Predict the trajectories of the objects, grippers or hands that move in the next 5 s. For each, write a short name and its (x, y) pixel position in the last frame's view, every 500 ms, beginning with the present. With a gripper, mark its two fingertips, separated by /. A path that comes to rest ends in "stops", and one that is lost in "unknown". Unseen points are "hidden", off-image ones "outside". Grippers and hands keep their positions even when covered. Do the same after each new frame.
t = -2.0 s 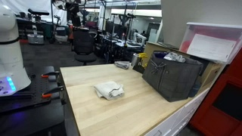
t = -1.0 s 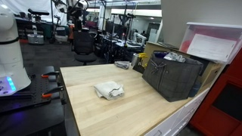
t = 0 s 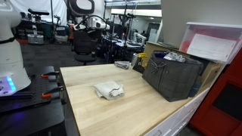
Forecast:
light grey cloth: (109, 90) (109, 90) (109, 90) (109, 90) (109, 90) (109, 90) (109, 90) (109, 90) (109, 90) (108, 89) (103, 85)
gripper: (94, 57)/(95, 54) (95, 58)/(96, 55) (100, 65)/(101, 61) (101, 75)/(100, 70) (105, 85)/(103, 79) (106, 87)/(103, 81) (112, 90)/(109, 82) (111, 94)/(108, 87) (107, 91)/(106, 88) (107, 85)/(107, 85) (99, 77)/(99, 76)

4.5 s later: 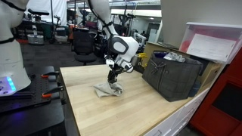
light grey cloth: (109, 90) (103, 86) (98, 82) (95, 81) (95, 81) (95, 81) (95, 81) (95, 81) (95, 81) (92, 79) (89, 77)
gripper: (107, 86)/(107, 85) (100, 77)/(100, 77) (90, 72)/(90, 72) (86, 70)/(85, 70) (89, 69)/(85, 68) (99, 73)/(95, 71) (102, 81)/(102, 77) (103, 82)/(104, 80) (103, 79)/(103, 79) (96, 70)/(97, 70) (88, 65)/(88, 65)

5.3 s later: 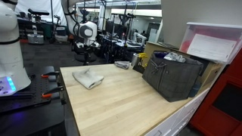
light grey cloth: (88, 79) (88, 79) (88, 79) (88, 79) (88, 79) (91, 80) (95, 79) (97, 77) (101, 77) stops
gripper: (87, 65)/(86, 64) (94, 71)/(93, 68) (94, 84)/(93, 78) (91, 85)/(89, 79) (91, 84)/(90, 82) (98, 86)/(98, 85) (106, 78)/(106, 77) (106, 70)/(105, 70) (112, 69)/(112, 69) (118, 69)/(115, 70) (105, 71)/(101, 70)

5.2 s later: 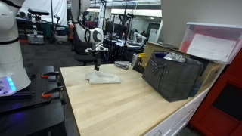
light grey cloth: (102, 78) (102, 78) (102, 78) (102, 78) (102, 78) (103, 79) (103, 79) (103, 80) (104, 84) (105, 86) (105, 86)
gripper: (98, 70)/(96, 69) (93, 69)/(91, 67) (94, 72)/(92, 70) (95, 74)/(93, 73) (93, 75)/(92, 75) (96, 74)/(96, 74) (104, 77)/(104, 77) (109, 80)/(109, 80) (113, 87)/(114, 87) (109, 84)/(113, 82) (104, 76)/(109, 74)

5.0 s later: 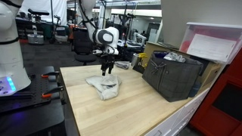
light grey cloth: (105, 86) (105, 86) (105, 86) (105, 86) (106, 86) (108, 87) (111, 89) stops
gripper: (104, 76)/(109, 74) (103, 80)/(106, 76) (104, 81)/(104, 79) (105, 80)/(105, 80) (109, 80)/(109, 80) (121, 76)/(121, 76) (131, 74)/(130, 75) (121, 73)/(120, 76) (114, 77)/(114, 77) (107, 78)/(109, 75) (101, 73)/(104, 69)

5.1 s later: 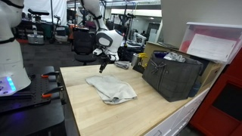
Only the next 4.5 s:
gripper: (101, 73)/(103, 69) (98, 76)/(101, 72) (97, 81)/(100, 77) (99, 80)/(99, 79) (92, 80)/(92, 80) (89, 87)/(88, 86) (92, 82)/(91, 78) (100, 79)/(103, 74) (104, 88)/(109, 83) (109, 94)/(112, 91)

